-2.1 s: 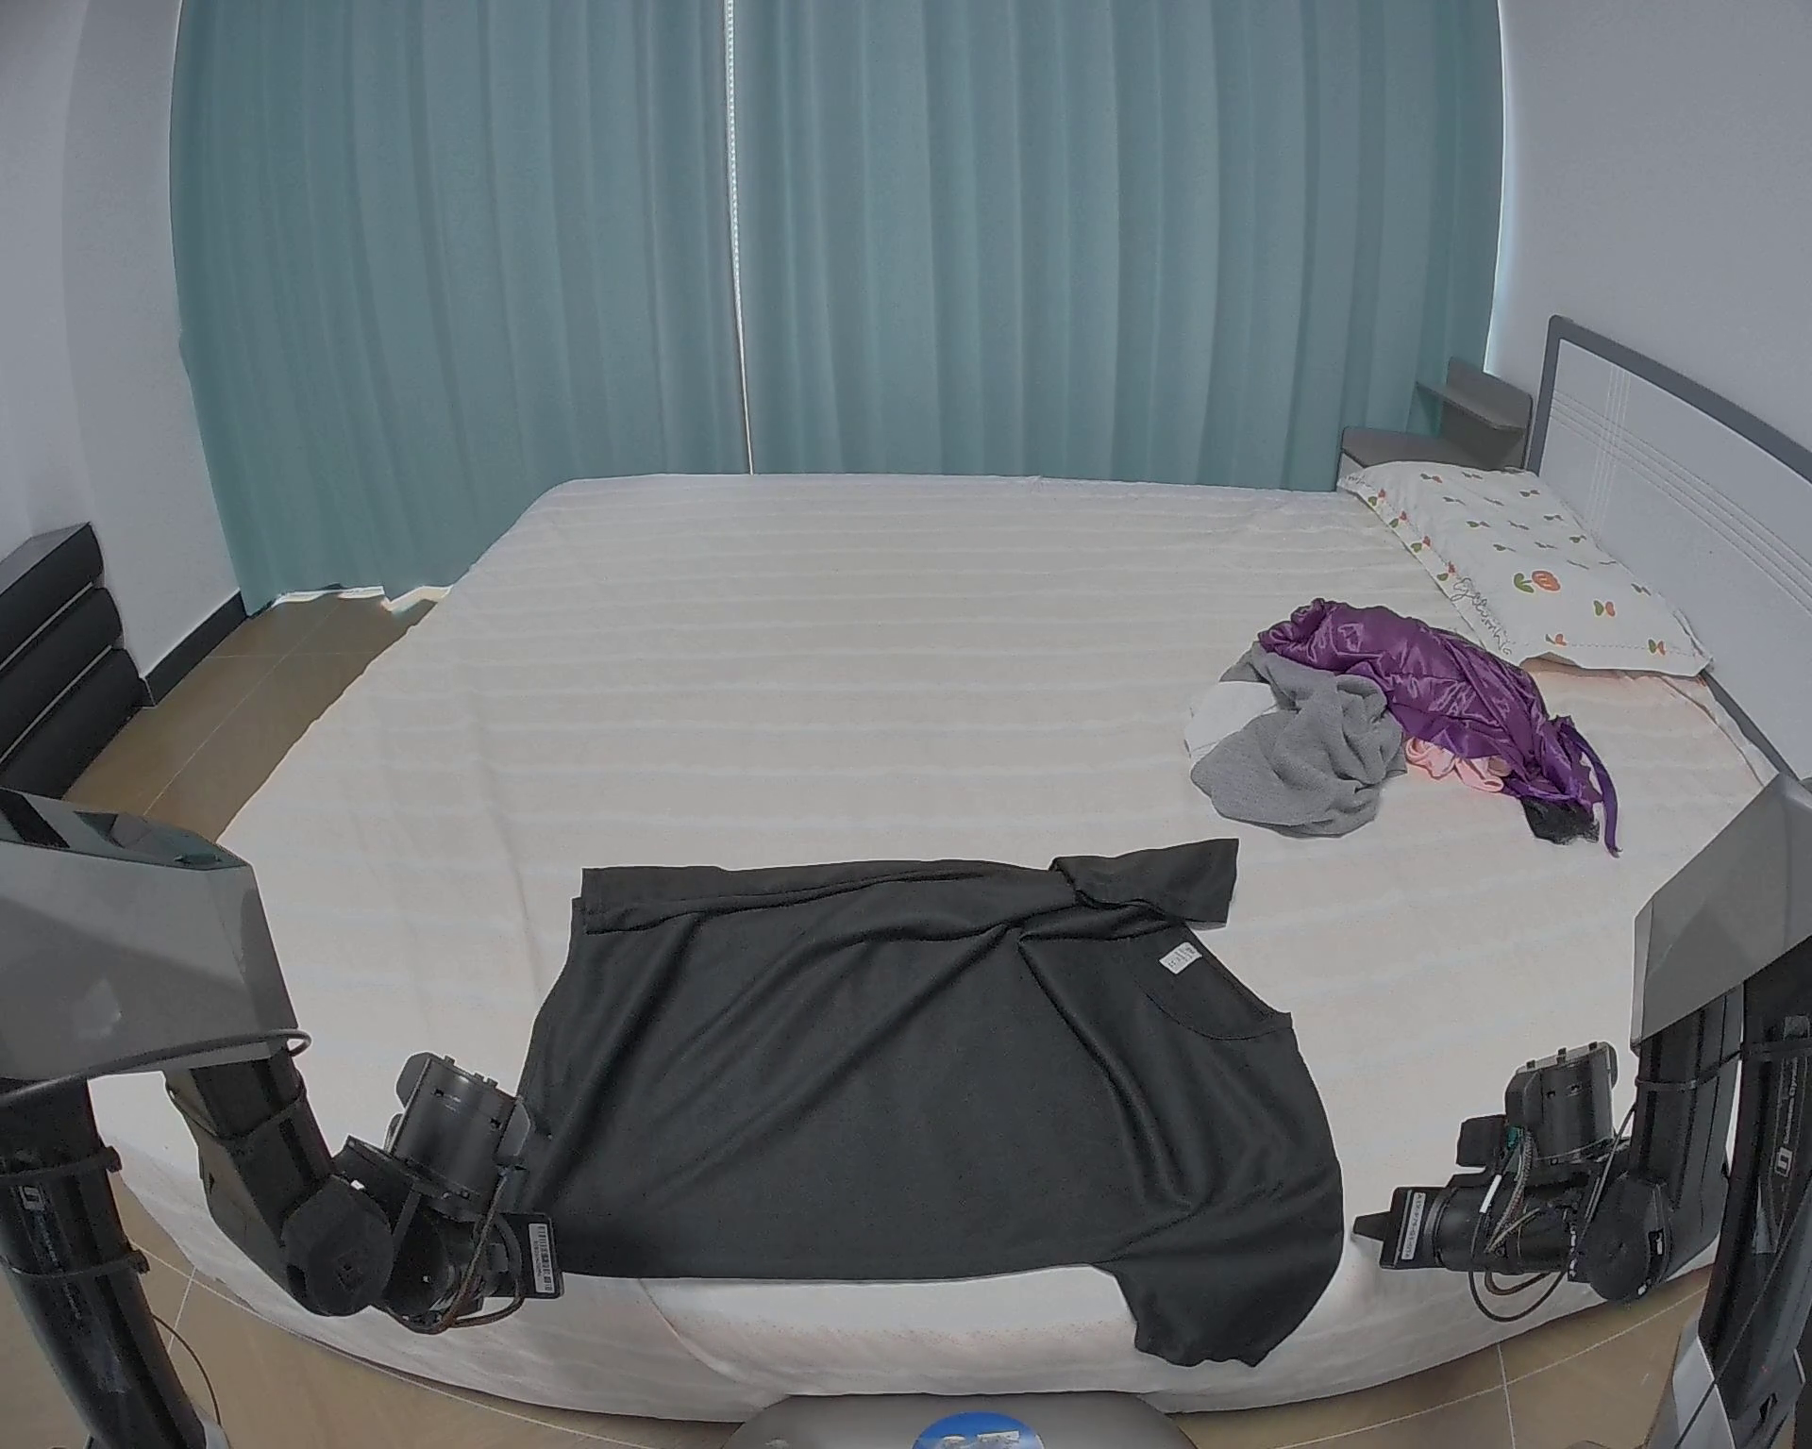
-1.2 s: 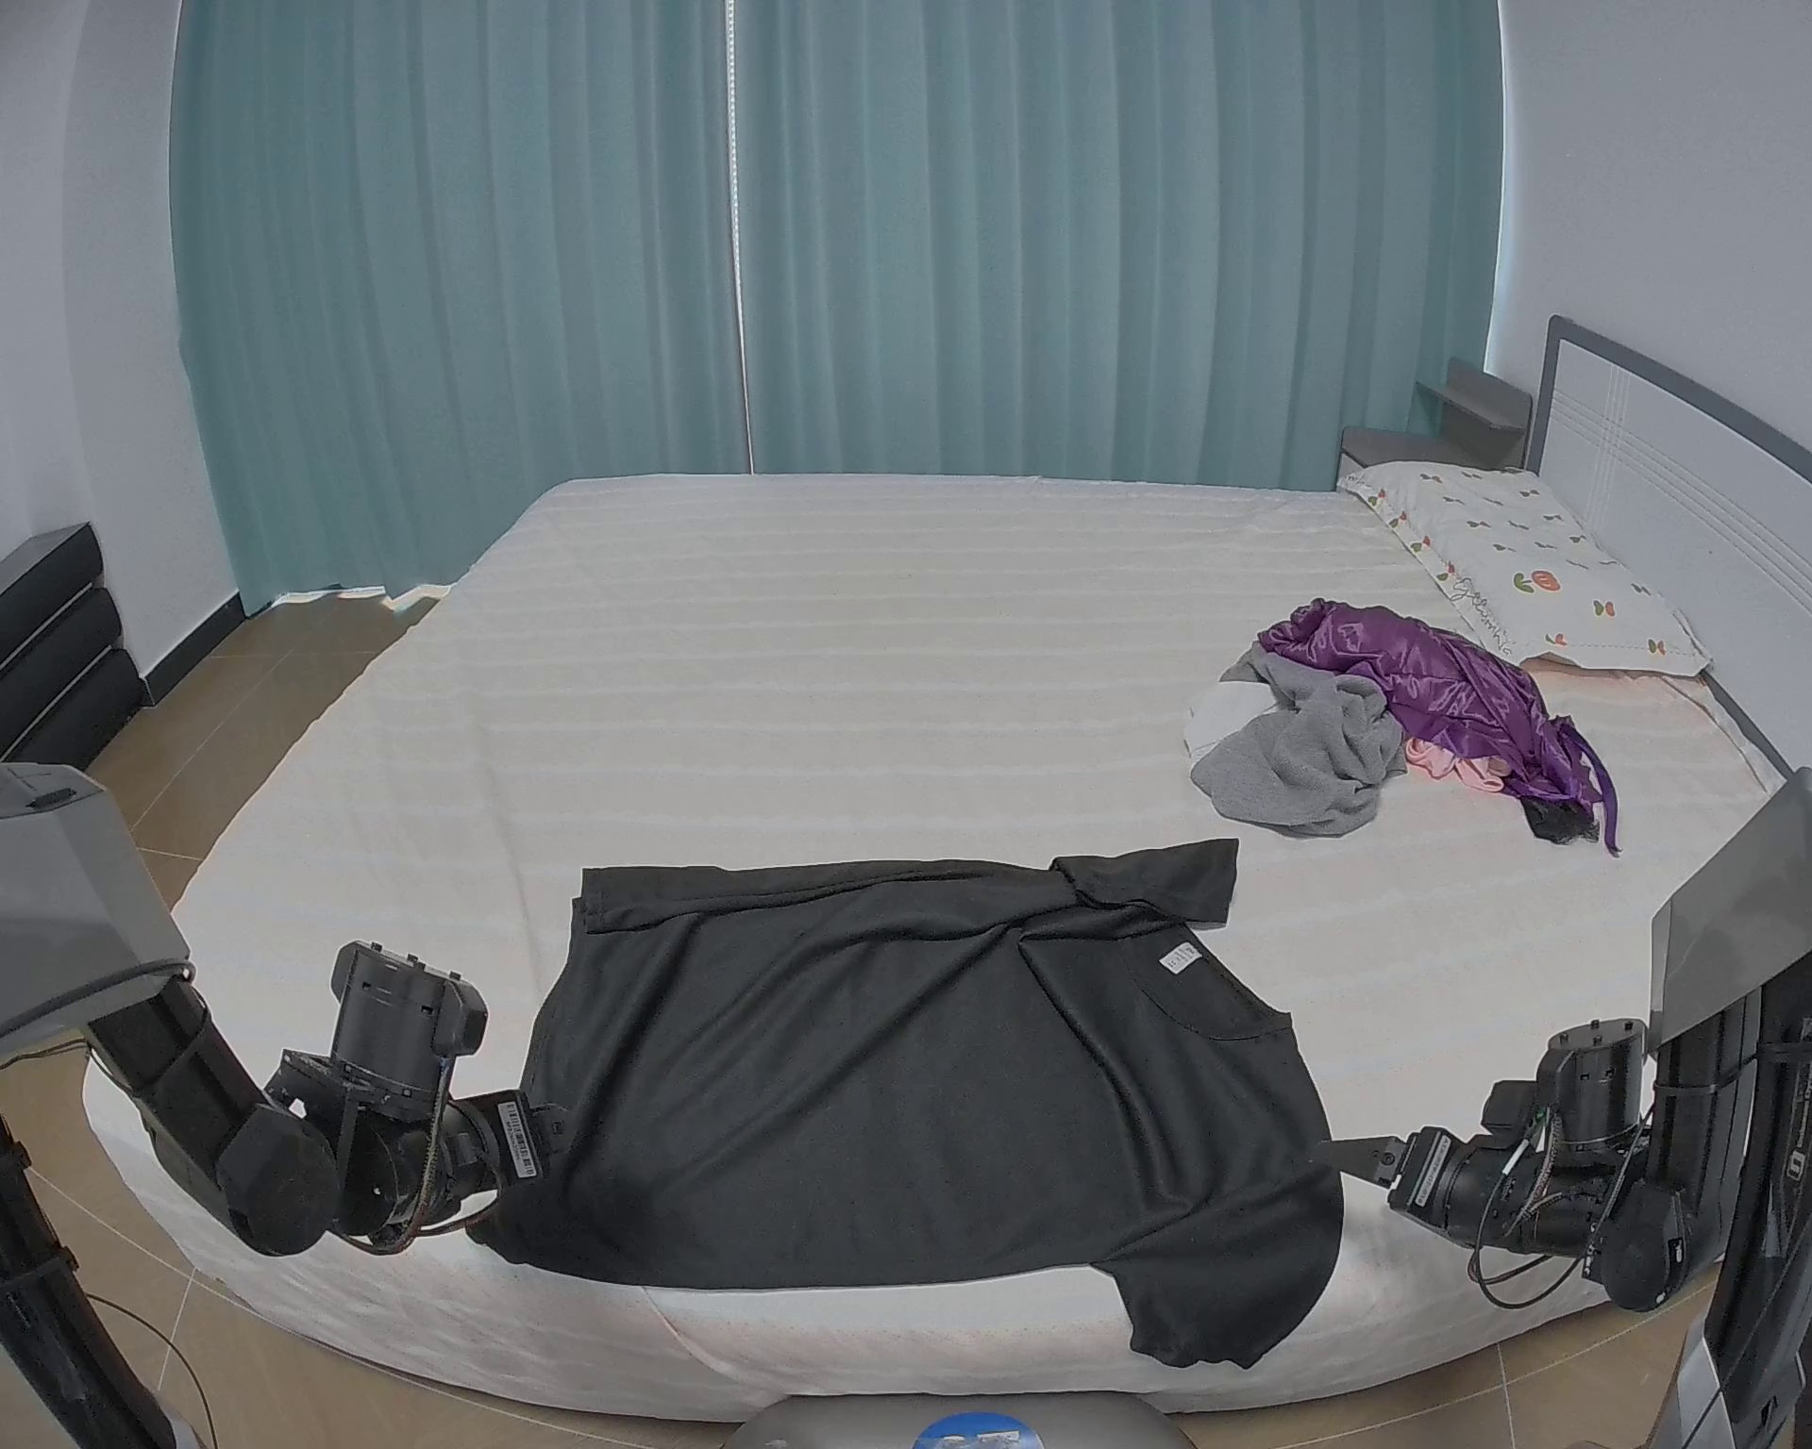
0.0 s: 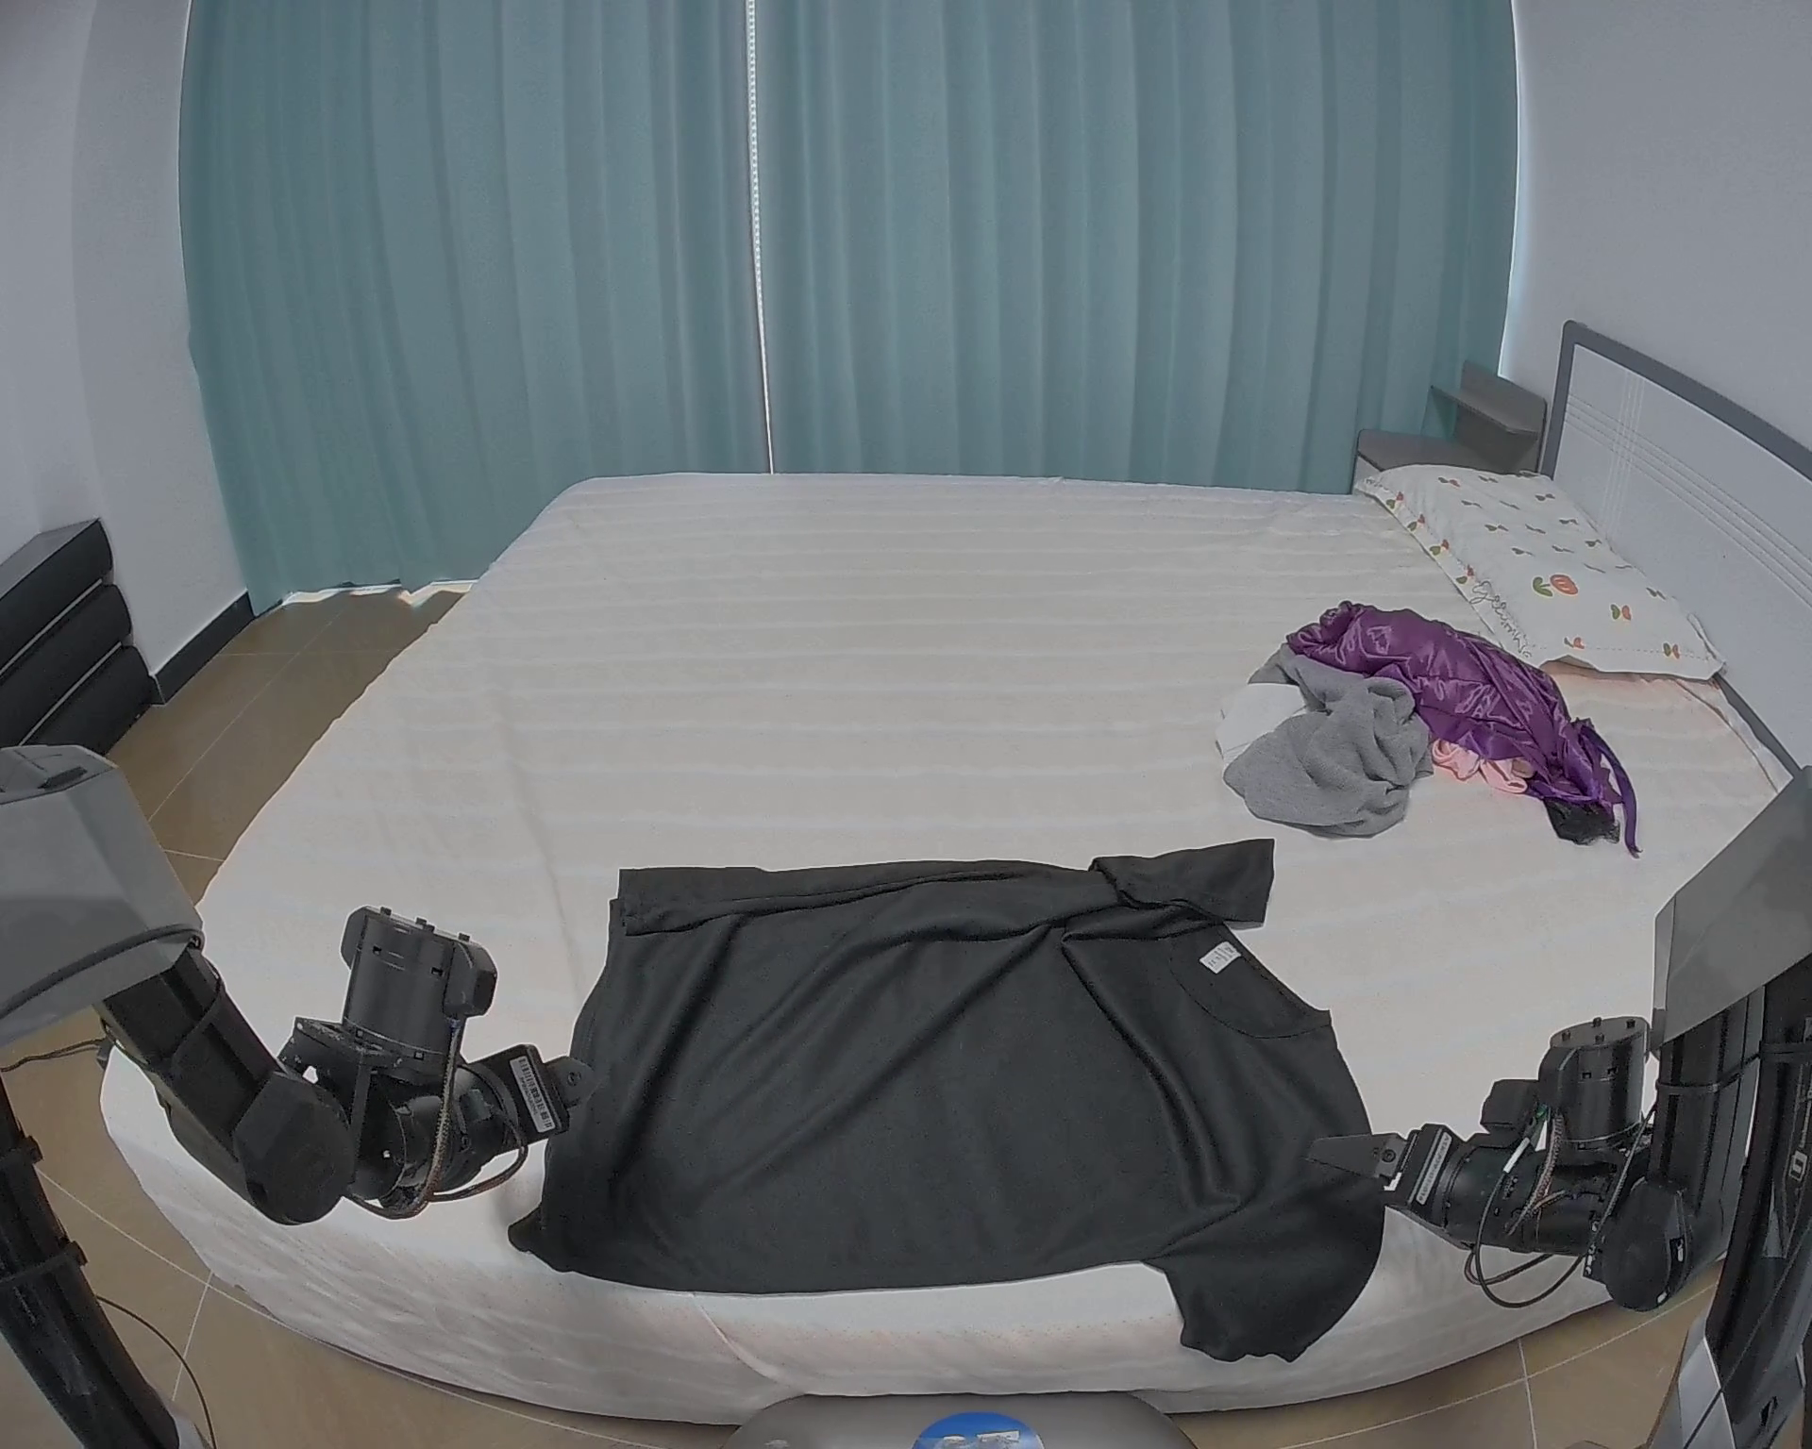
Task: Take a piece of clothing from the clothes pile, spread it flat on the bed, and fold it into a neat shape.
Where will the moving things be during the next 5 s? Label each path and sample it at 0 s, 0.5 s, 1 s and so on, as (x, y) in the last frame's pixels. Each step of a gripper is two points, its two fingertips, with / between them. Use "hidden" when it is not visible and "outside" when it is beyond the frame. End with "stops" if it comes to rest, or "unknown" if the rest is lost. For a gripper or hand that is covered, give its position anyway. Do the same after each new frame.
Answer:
black T-shirt: (985, 1092) (991, 1138) (991, 1149) (991, 1147) (991, 1146) (991, 1146) (991, 1146) (991, 1146) (991, 1146) (988, 1143) (965, 1132)
robot's left gripper: (463, 1122)/(585, 1078) (489, 1114)/(609, 1062) (554, 1034)/(664, 972) (621, 951)/(721, 891) (634, 979)/(728, 919) (627, 906)/(705, 831) (585, 903)/(647, 818) (624, 959)/(700, 874) (657, 991)/(749, 926) (649, 932)/(736, 867) (590, 865)/(645, 777)
robot's right gripper: (1318, 1150)/(1389, 1196) (1315, 1152)/(1386, 1197) (1315, 1151)/(1384, 1201) (1315, 1151)/(1383, 1202) (1305, 1164)/(1375, 1214) (1297, 1170)/(1369, 1219) stops

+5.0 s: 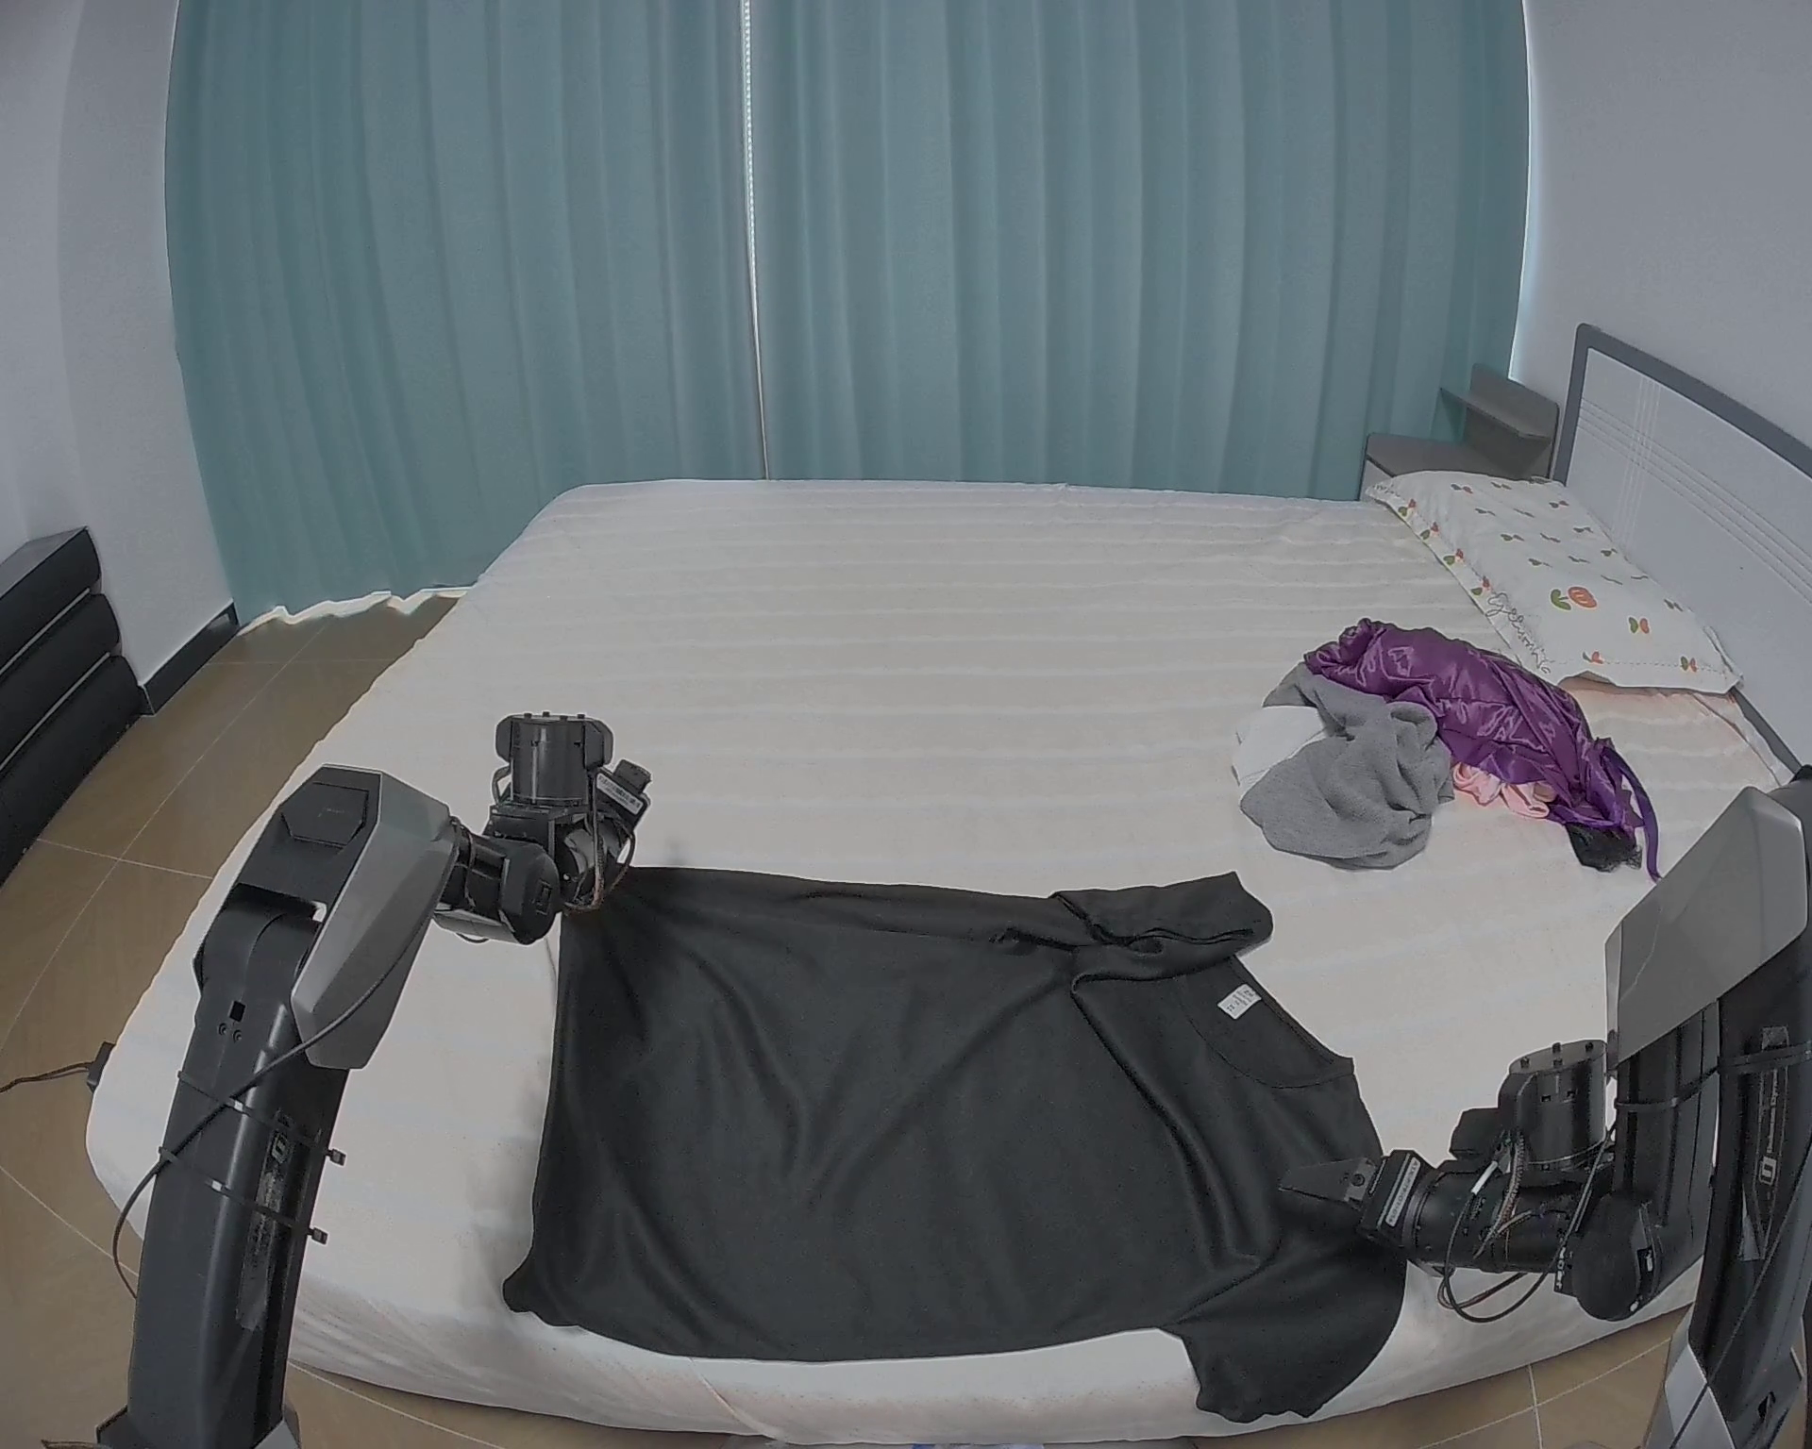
black T-shirt: (965, 1132) (965, 1132) (965, 1131) (965, 1128) (963, 1125) (963, 1125) (963, 1126) (963, 1126) (963, 1111) (958, 1102) (950, 1097)
robot's left gripper: (590, 865)/(645, 777) (555, 864)/(607, 776) (560, 890)/(624, 811) (584, 860)/(588, 855) (571, 849)/(575, 844) (574, 859)/(578, 855) (576, 871)/(579, 867) (576, 873)/(580, 868) (576, 863)/(579, 858) (566, 831)/(569, 826) (546, 807)/(550, 803)
robot's right gripper: (1290, 1182)/(1362, 1231) (1290, 1184)/(1362, 1233) (1290, 1184)/(1362, 1233) (1290, 1182)/(1361, 1231) (1292, 1146)/(1363, 1197) (1256, 992)/(1333, 1048) (1193, 879)/(1280, 921) (1196, 890)/(1231, 904) (1219, 807)/(1225, 810) (1217, 796)/(1225, 800) (1184, 787)/(1262, 831)

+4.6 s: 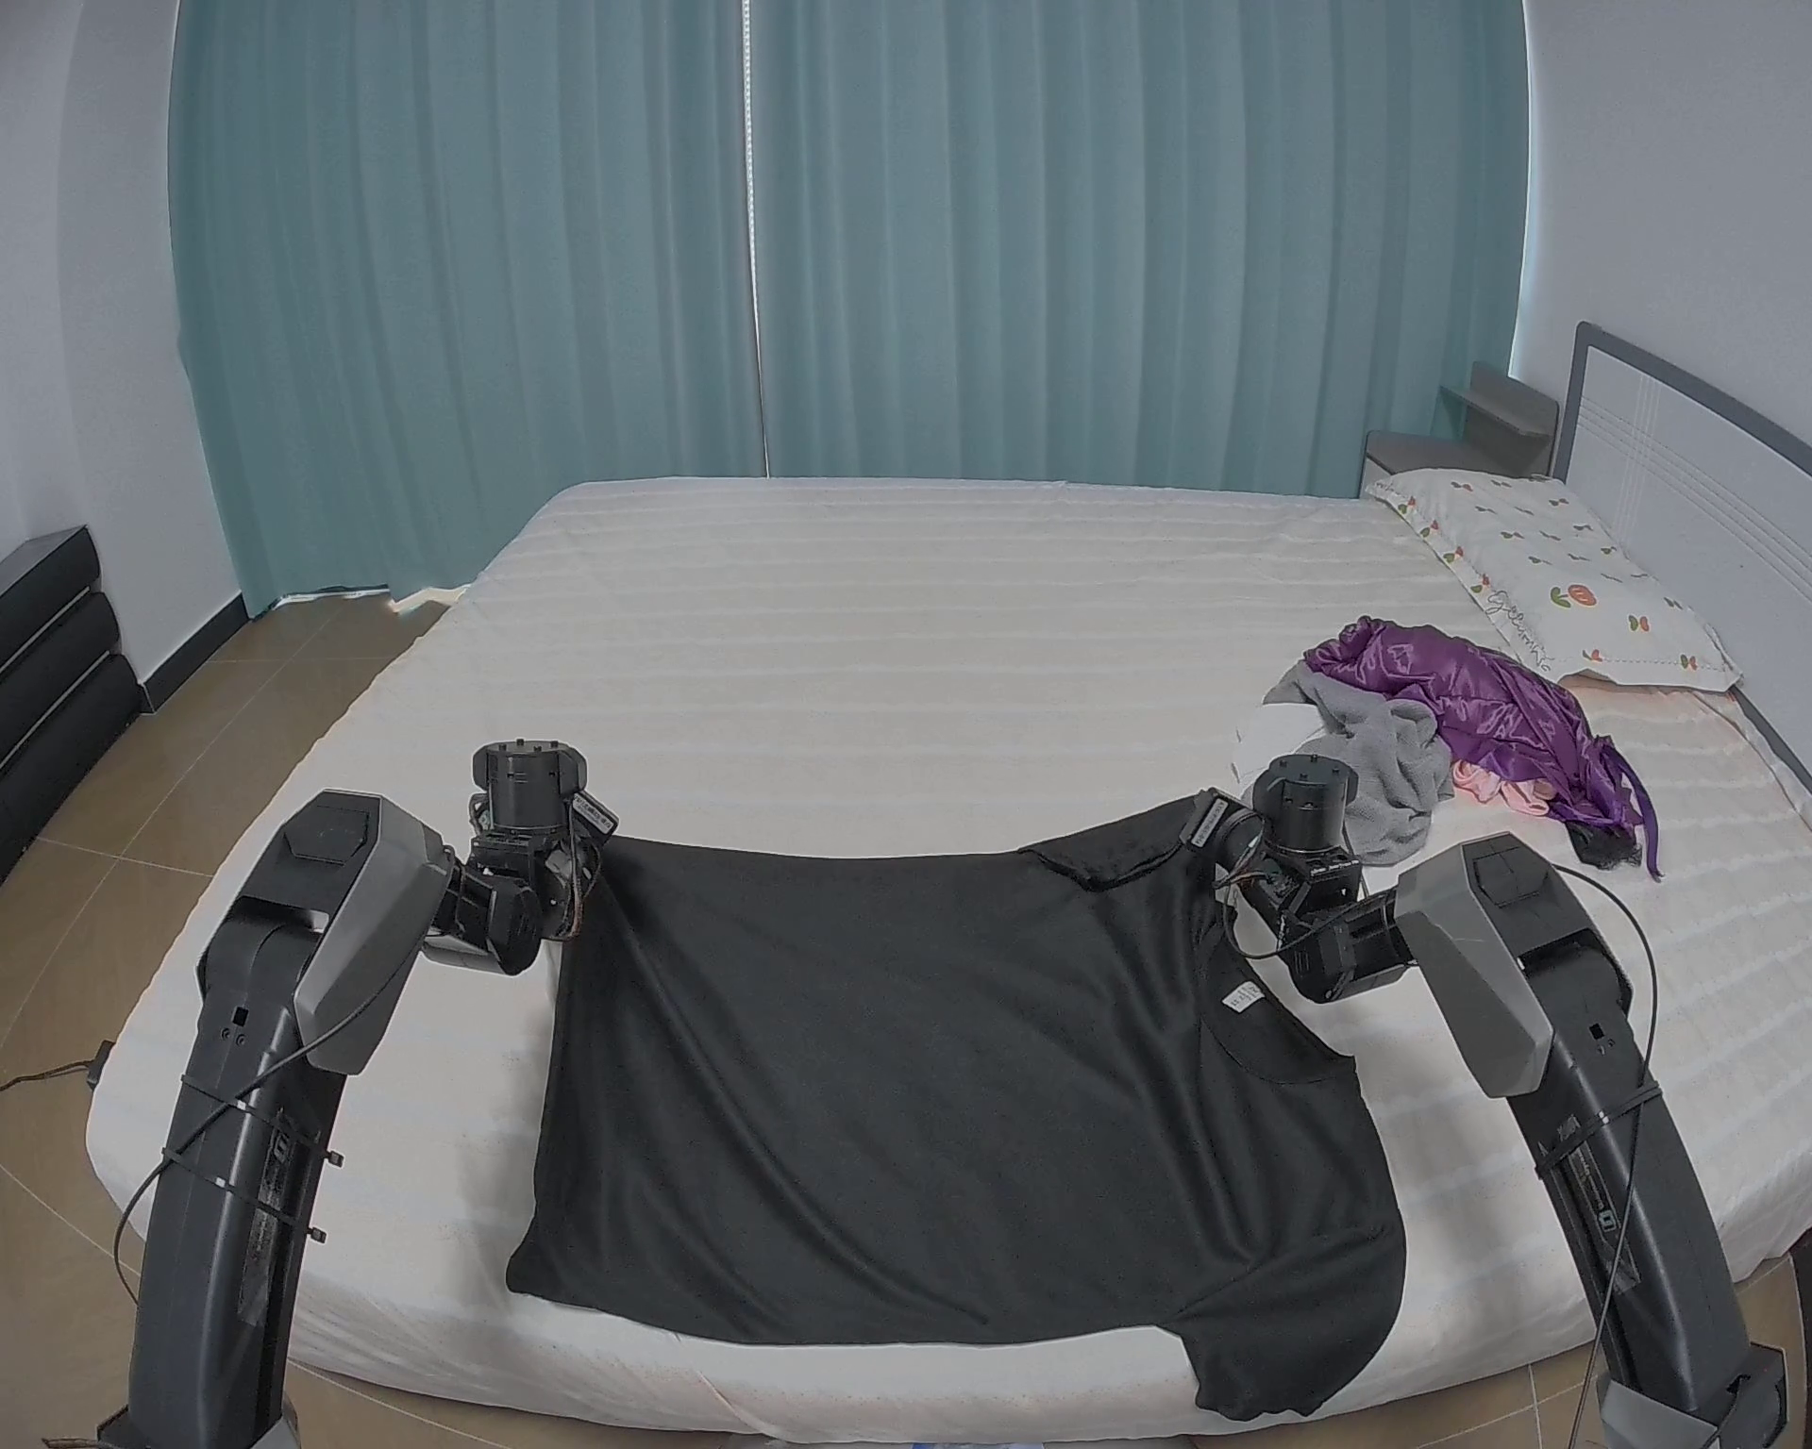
black T-shirt: (957, 1101) (948, 1096) (939, 1091) (925, 1086) (916, 1084) (915, 1079) (924, 1044) (926, 1045) (926, 1052) stops
robot's left gripper: (564, 830)/(568, 825) (535, 807)/(539, 803) (506, 814)/(509, 809) (475, 810)/(478, 805) (476, 811)/(479, 806) (480, 811)/(484, 806) (499, 769)/(502, 764) (527, 782)/(530, 777) (537, 800)/(544, 791) (507, 854)/(565, 776) (484, 877)/(544, 793)
robot's right gripper: (1210, 799)/(1233, 811) (1180, 792)/(1258, 836) (1154, 817)/(1233, 859) (1131, 815)/(1212, 855) (1134, 840)/(1168, 856) (1164, 830)/(1168, 832) (1230, 778)/(1235, 780) (1249, 780)/(1253, 783) (1221, 816)/(1239, 825) (1214, 765)/(1292, 811) (1244, 846)/(1322, 904)

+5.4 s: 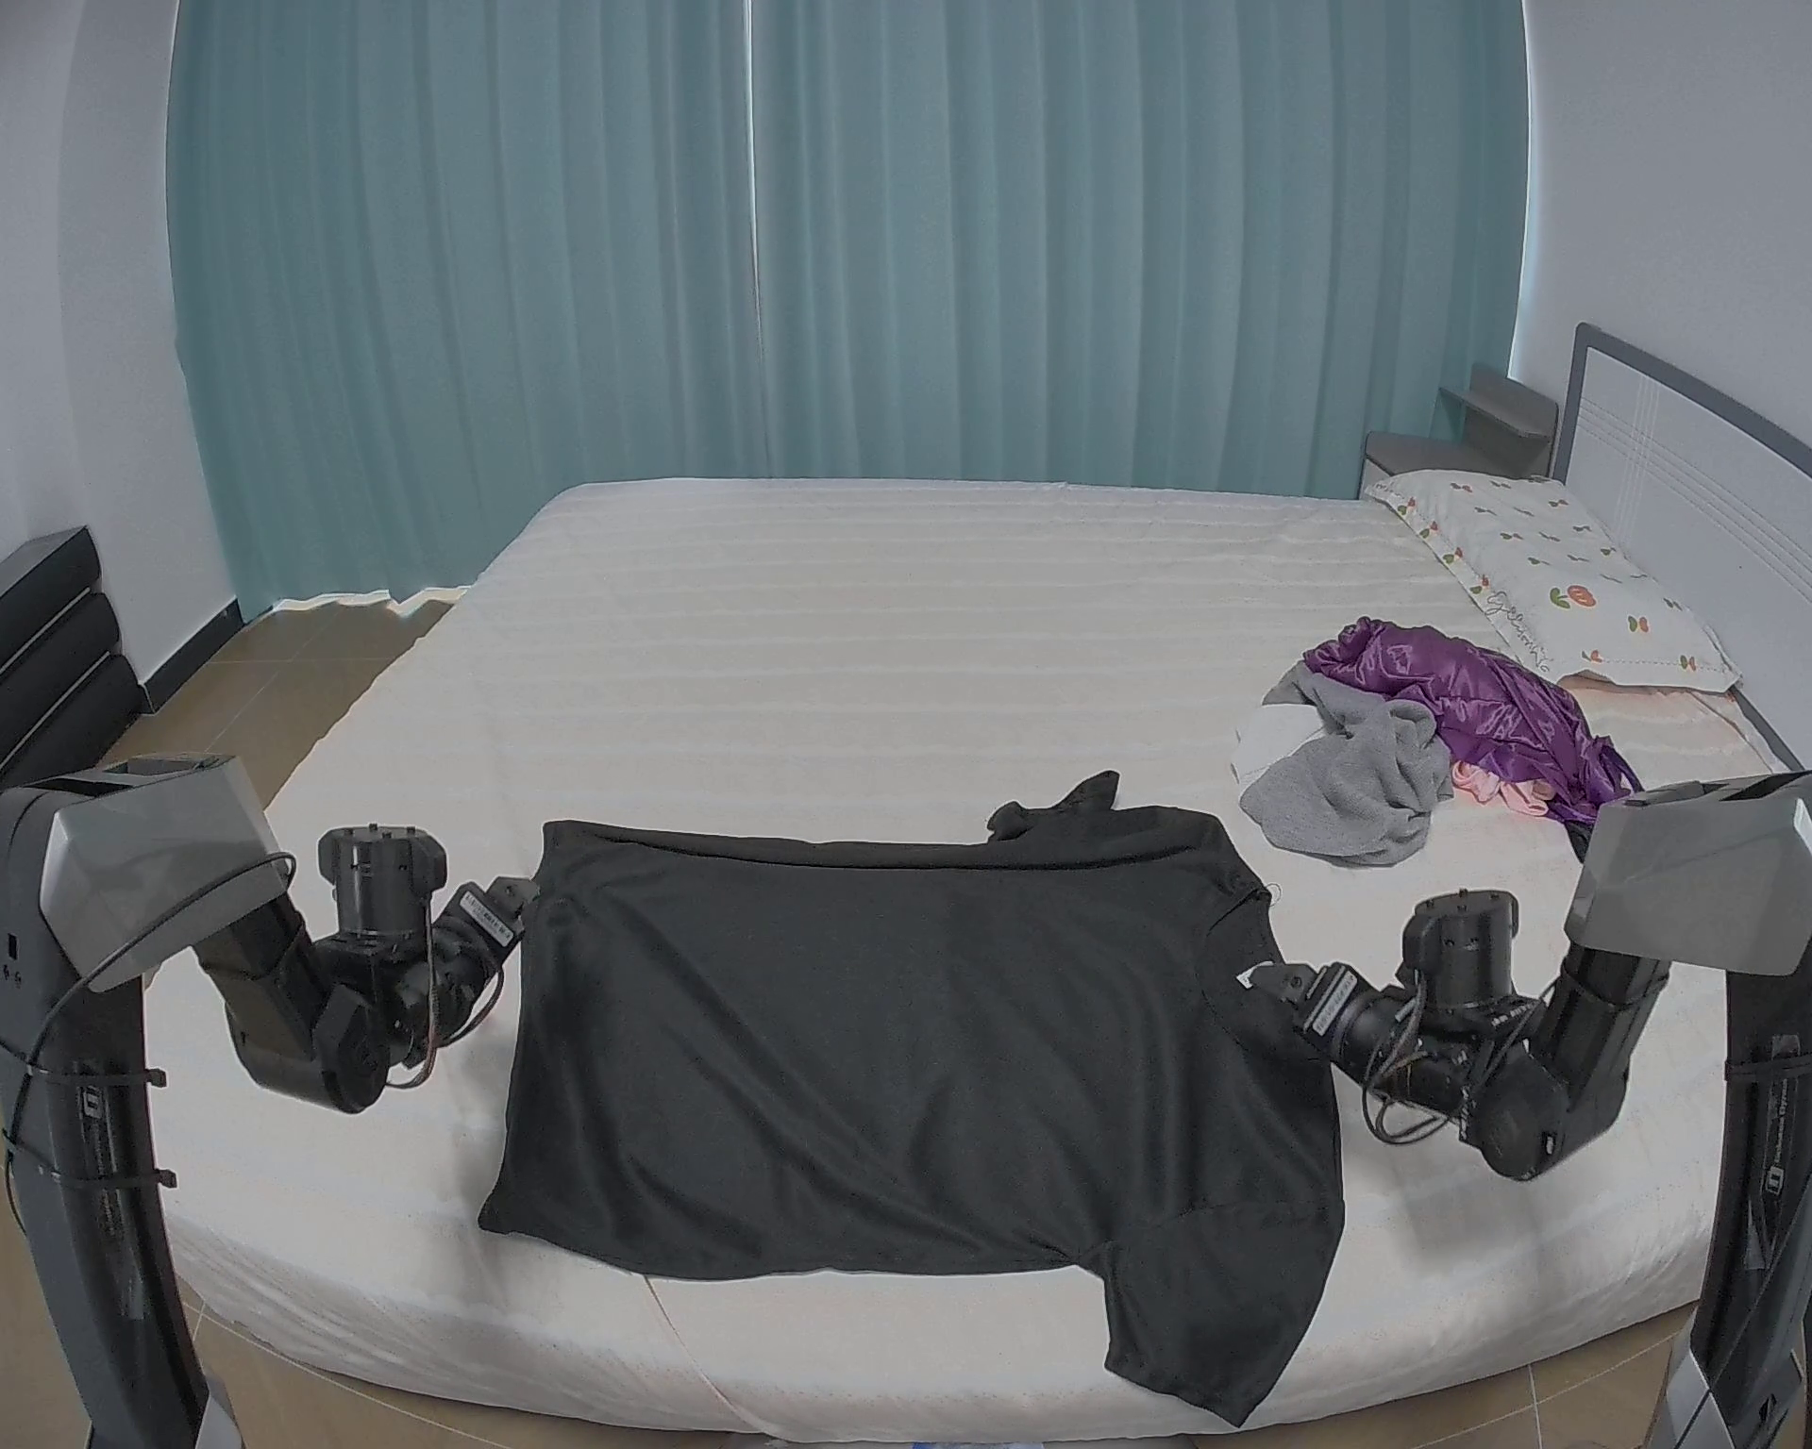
black T-shirt: (926, 1061) (929, 1016) (926, 1010) (926, 1010) (917, 1010) (917, 1010) (918, 1013) (920, 1027) (920, 1047) stops
robot's left gripper: (464, 975)/(529, 886) (473, 1124)/(547, 1041) (499, 1171)/(586, 1098) (518, 1138)/(541, 1120) (496, 1144)/(502, 1141) (497, 1144)/(502, 1141) (492, 1161)/(498, 1158) (479, 1192)/(485, 1190) (465, 1222)/(472, 1221) (453, 1228)/(500, 1219) (398, 1165)/(513, 1130)
robot's right gripper: (1260, 975)/(1337, 1041) (1293, 1089)/(1361, 1162) (1291, 1107)/(1358, 1178) (1288, 1121)/(1356, 1190) (1267, 1167)/(1347, 1221) (1261, 1197)/(1299, 1213) (1317, 1223)/(1321, 1225) (1335, 1232)/(1340, 1233) (1346, 1269)/(1351, 1270) (1304, 1251)/(1362, 1255) (1298, 1200)/(1387, 1225)

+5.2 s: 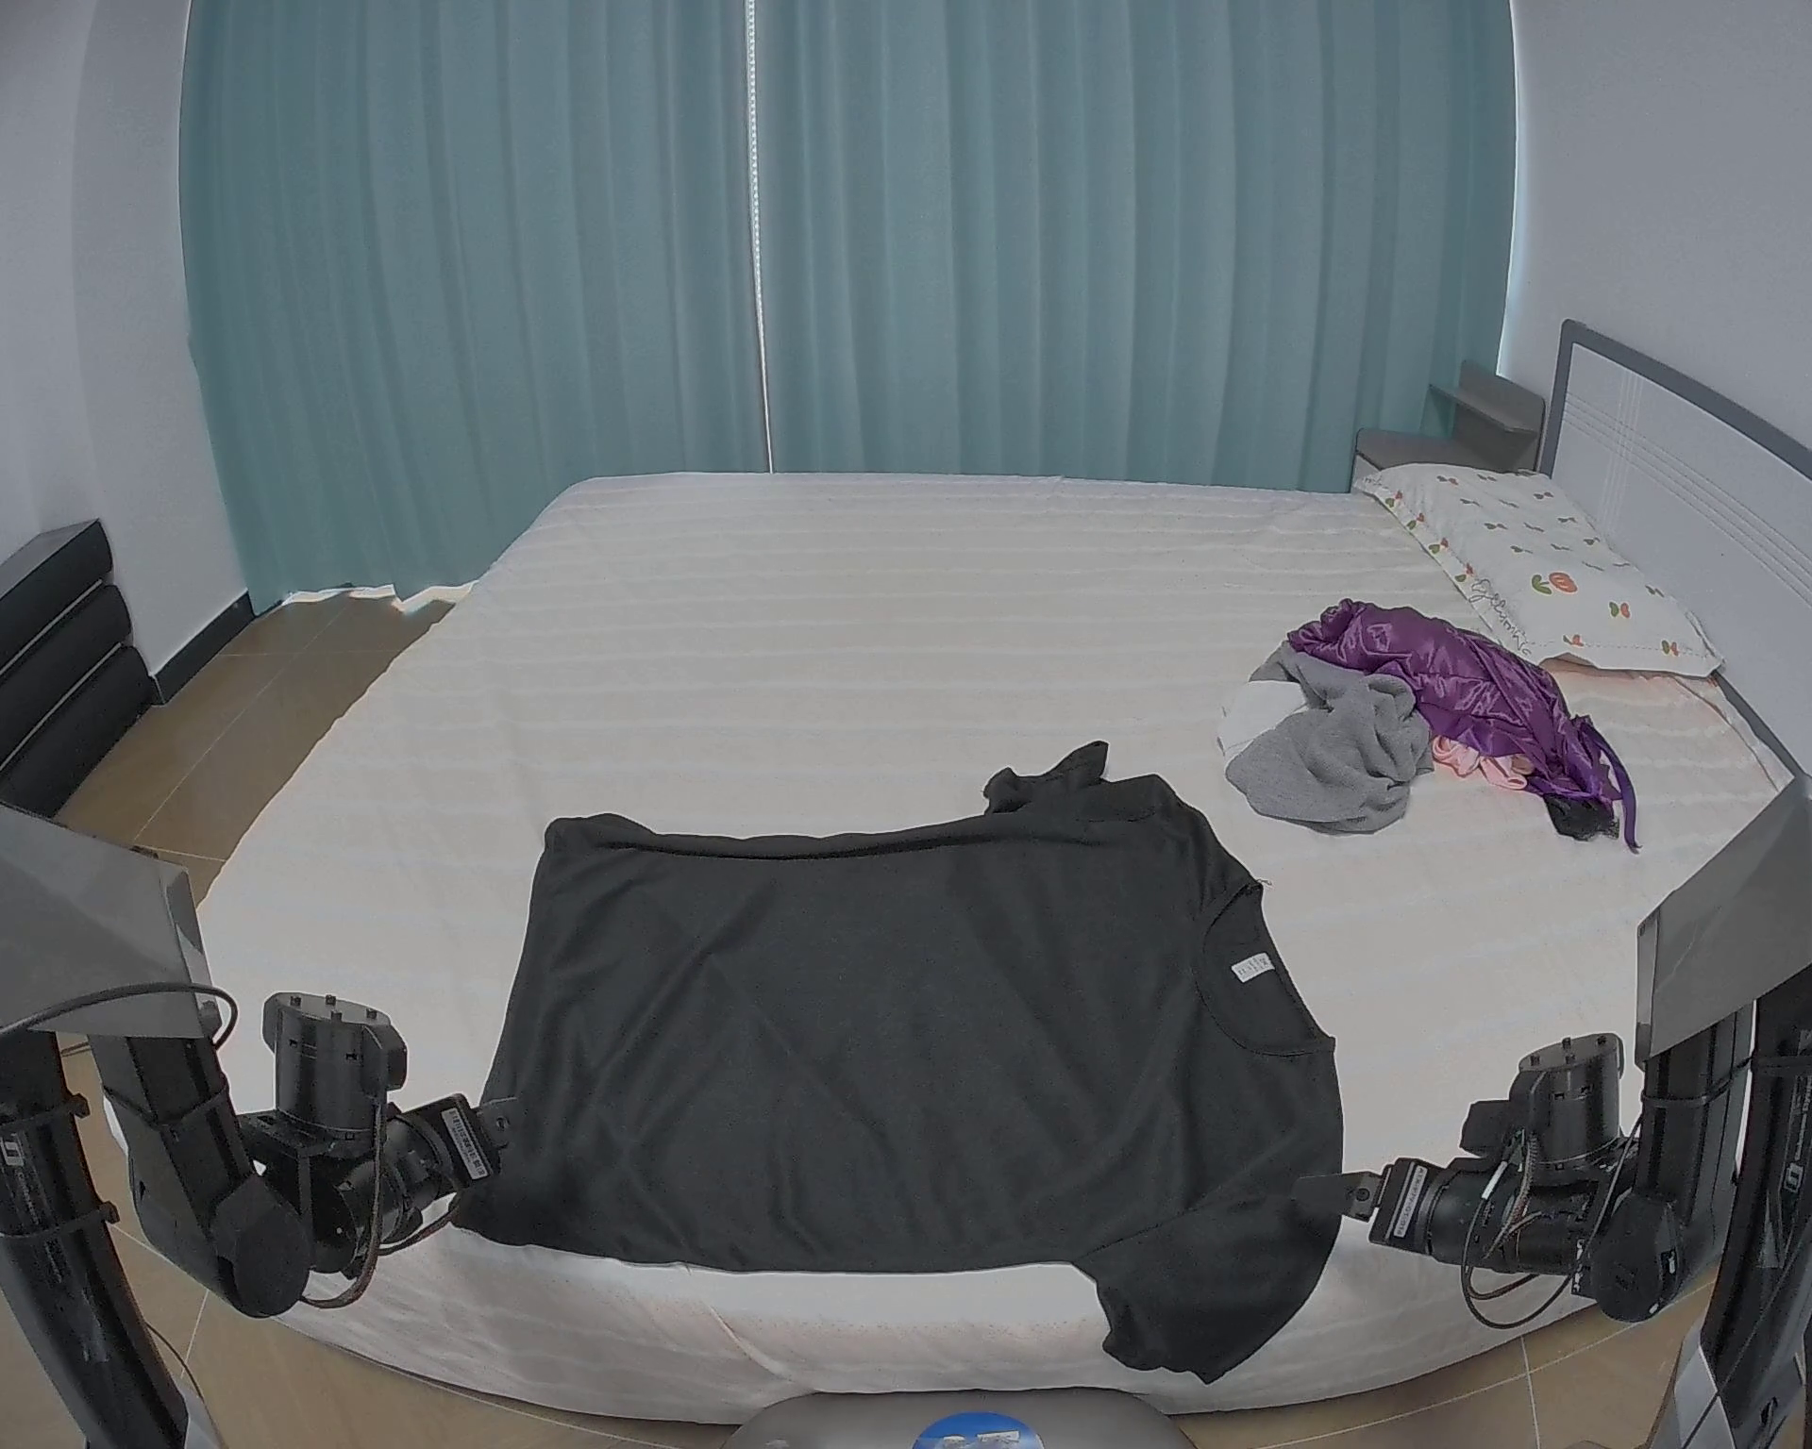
black T-shirt: (920, 1058) (939, 1061) (962, 1077) (965, 1102) stops
robot's left gripper: (396, 1145)/(510, 1107) (405, 1135)/(513, 1088) (418, 1119)/(516, 1057) (445, 1069)/(540, 1003) (516, 918)/(601, 847) (565, 835)/(639, 769) (561, 877)/(632, 817) (580, 850)/(585, 845) (565, 836)/(569, 832) (557, 832)/(561, 828) (548, 844)/(572, 822)
robot's right gripper: (1304, 1188)/(1391, 1216) (1306, 1176)/(1391, 1209) (1307, 1158)/(1387, 1197) (1308, 1155)/(1386, 1199) (1307, 1135)/(1376, 1193) (1306, 1134)/(1370, 1197) (1301, 1150)/(1364, 1212) stops

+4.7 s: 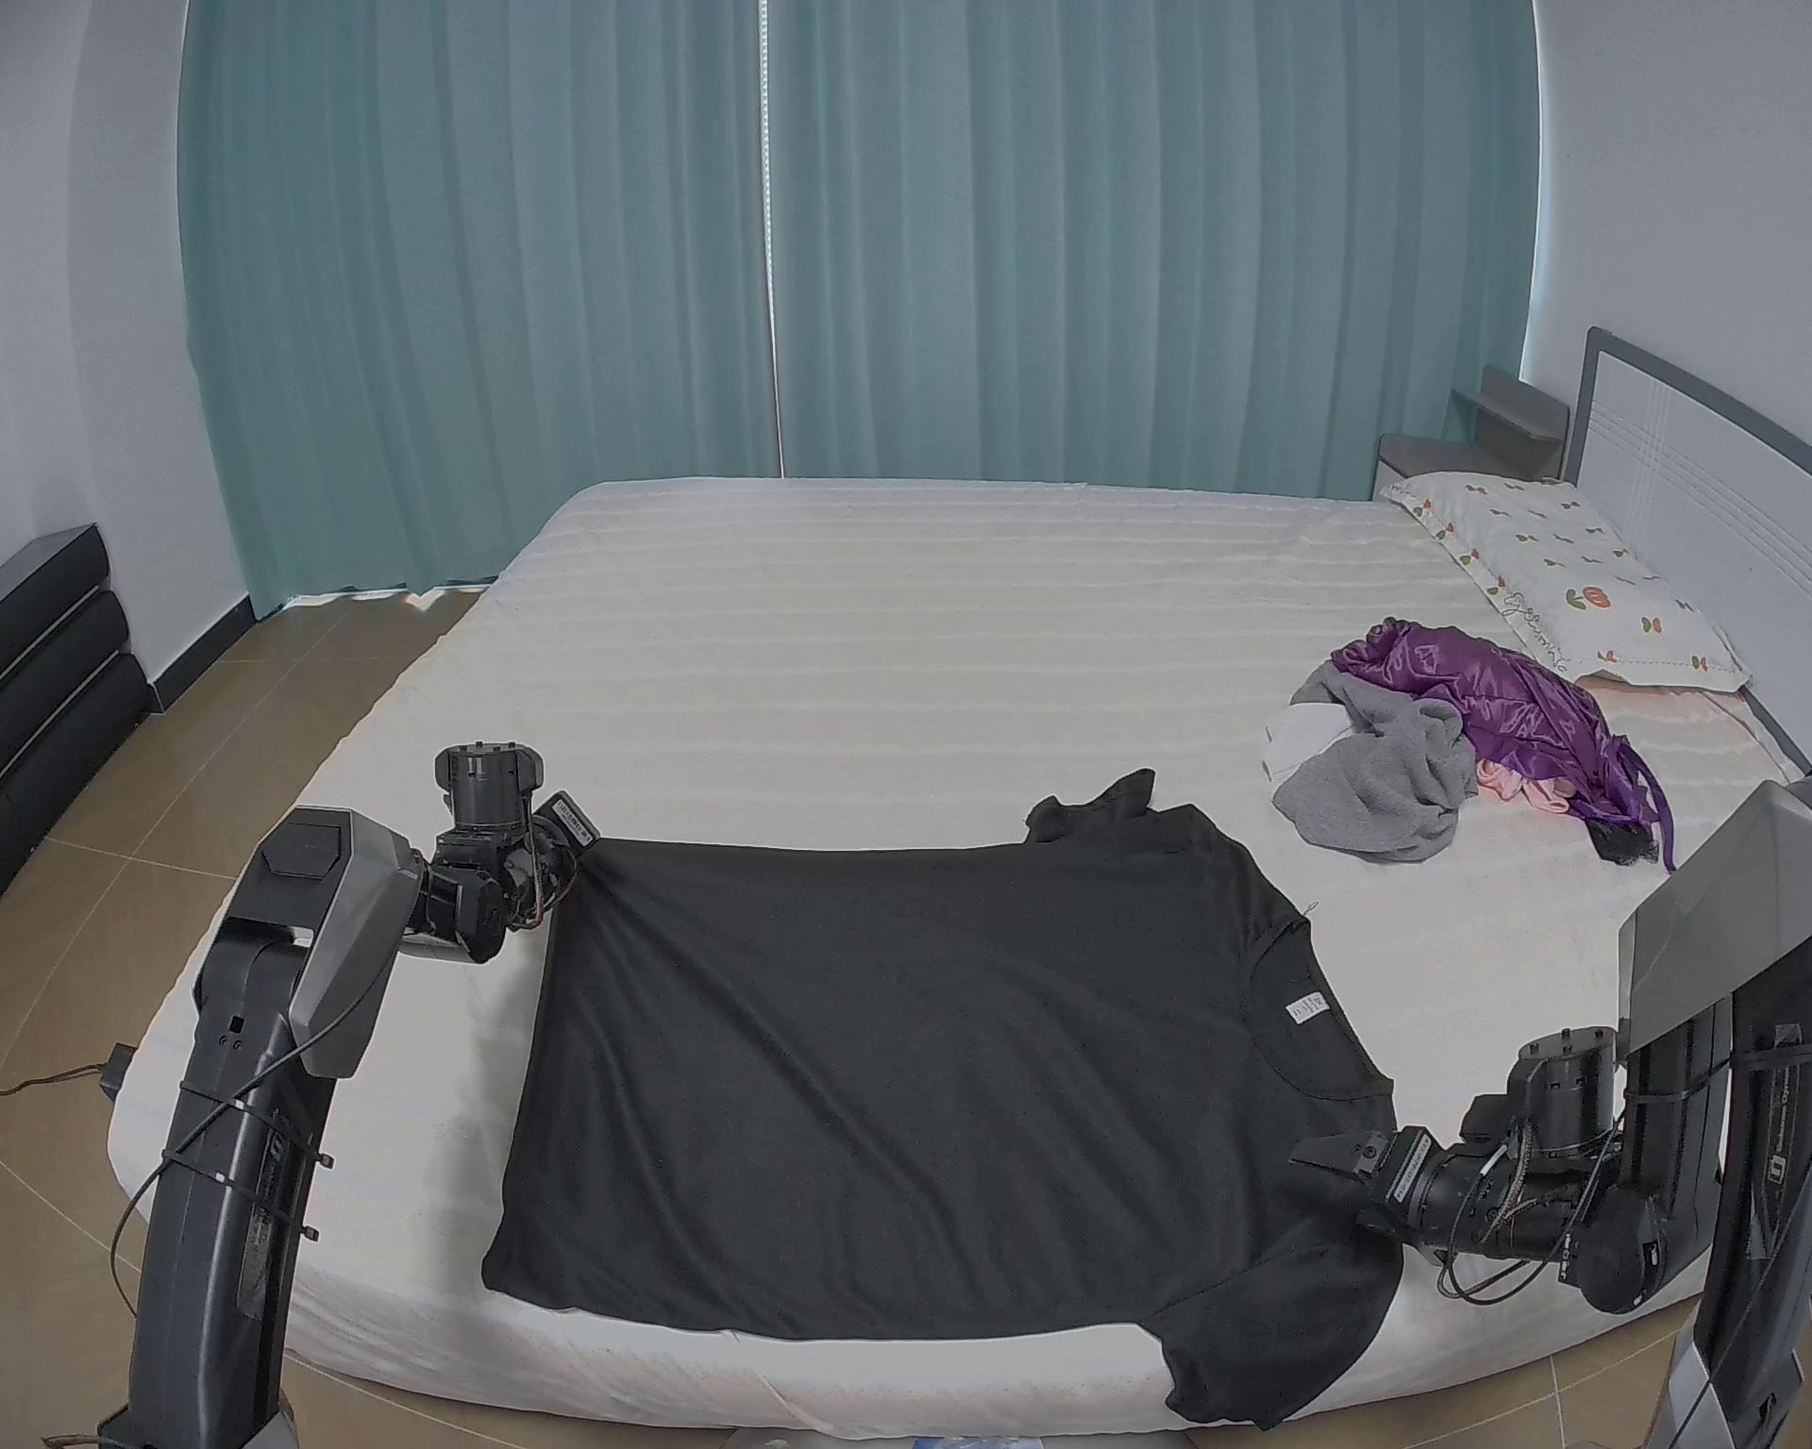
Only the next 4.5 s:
black T-shirt: (960, 1098) (960, 1101) (960, 1101) (960, 1073) (960, 1044) stops
robot's left gripper: (557, 833)/(561, 830) (526, 872)/(592, 809) (500, 932)/(567, 853) (470, 1080)/(541, 995) (460, 1224)/(550, 1163) (489, 1215)/(558, 1183) (490, 1223)/(496, 1220) (484, 1231)/(502, 1223) (451, 1247)/(546, 1195) (451, 1217)/(534, 1152)
robot's right gripper: (1300, 1153)/(1364, 1215) (1299, 1154)/(1364, 1215) (1300, 1154)/(1364, 1216) (1300, 1154)/(1364, 1216) (1299, 1155)/(1364, 1217) (1299, 1156)/(1364, 1218) (1299, 1156)/(1364, 1218) (1299, 1156)/(1363, 1218) (1311, 1134)/(1374, 1198) (1344, 1108)/(1414, 1165)

